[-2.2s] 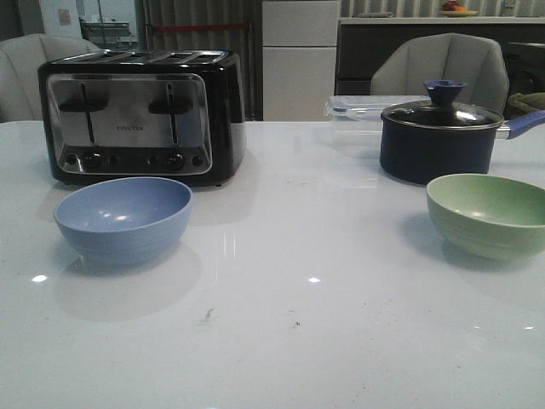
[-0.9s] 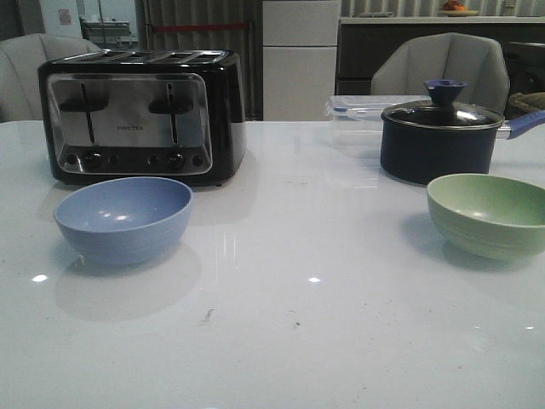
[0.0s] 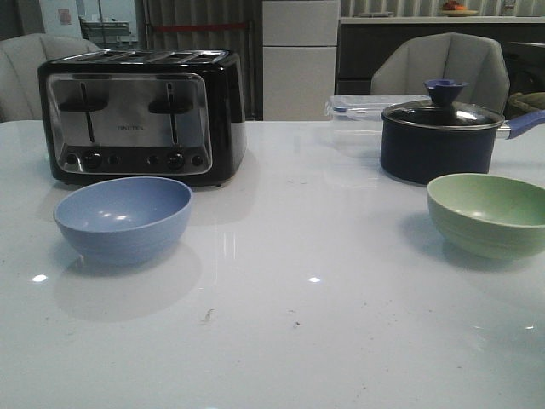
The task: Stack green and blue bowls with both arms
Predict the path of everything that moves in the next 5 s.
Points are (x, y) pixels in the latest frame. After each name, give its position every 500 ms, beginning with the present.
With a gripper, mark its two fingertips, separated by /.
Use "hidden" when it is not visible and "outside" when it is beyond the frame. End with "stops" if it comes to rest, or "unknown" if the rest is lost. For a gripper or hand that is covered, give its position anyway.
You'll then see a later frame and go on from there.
green bowl: (490, 216) (490, 216) (490, 216) (490, 216) (456, 189) (370, 193) (286, 245) (285, 256) stops
blue bowl: (123, 220) (123, 220) (123, 220) (123, 220) (123, 220) (123, 220) (123, 220) (123, 220) (123, 220) (123, 220) (133, 215)
robot's left gripper: outside outside outside outside outside outside outside outside outside outside/(23, 171) (49, 226)/(90, 226)
robot's right gripper: outside outside outside (535, 209)/outside outside (395, 168)/(412, 166) (330, 240)/(346, 236) (310, 155)/(351, 146) (426, 125)/(474, 109) (506, 93)/outside (506, 95)/outside

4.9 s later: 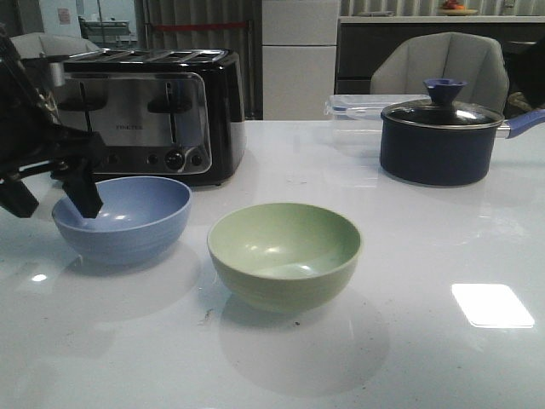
blue bowl: (123, 220) (179, 190) (234, 161) (274, 185) (283, 231) (284, 236) stops
robot's left gripper: (39, 218)/(89, 219) (69, 226)/(81, 226) (116, 124)/(128, 123) (225, 170)/(237, 171) (224, 217)/(254, 218) (167, 95)/(204, 100) outside outside outside outside outside
robot's right gripper: (506, 94)/outside (506, 95)/outside (506, 95)/outside (506, 95)/outside (506, 96)/outside (506, 96)/outside (520, 101)/outside outside outside stops

